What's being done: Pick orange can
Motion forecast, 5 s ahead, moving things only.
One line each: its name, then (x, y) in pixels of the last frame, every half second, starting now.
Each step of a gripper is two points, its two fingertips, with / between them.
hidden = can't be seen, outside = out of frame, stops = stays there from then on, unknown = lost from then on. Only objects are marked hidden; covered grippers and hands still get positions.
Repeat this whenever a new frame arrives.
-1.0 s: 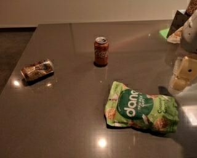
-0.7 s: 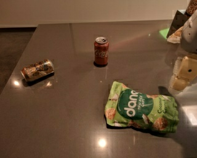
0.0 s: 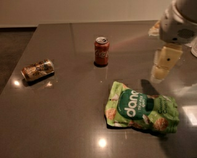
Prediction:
robot gripper: (155, 81)/(150, 34) (137, 72)/(129, 27) (119, 62)/(109, 21) (105, 61)/(93, 21) (94, 61)/(79, 23) (84, 62)/(67, 26) (75, 66)/(57, 34) (68, 71)/(49, 43) (64, 76)/(45, 52) (59, 79)/(42, 58) (51, 81)/(37, 63)

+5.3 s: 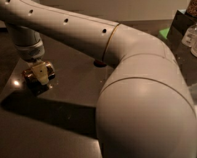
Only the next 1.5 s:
orange can: (38, 72) (40, 74) (43, 70) (45, 65)
robot gripper: (45, 83)/(33, 66) (43, 82)/(35, 68) (46, 77)/(38, 64) (49, 72)/(39, 60)

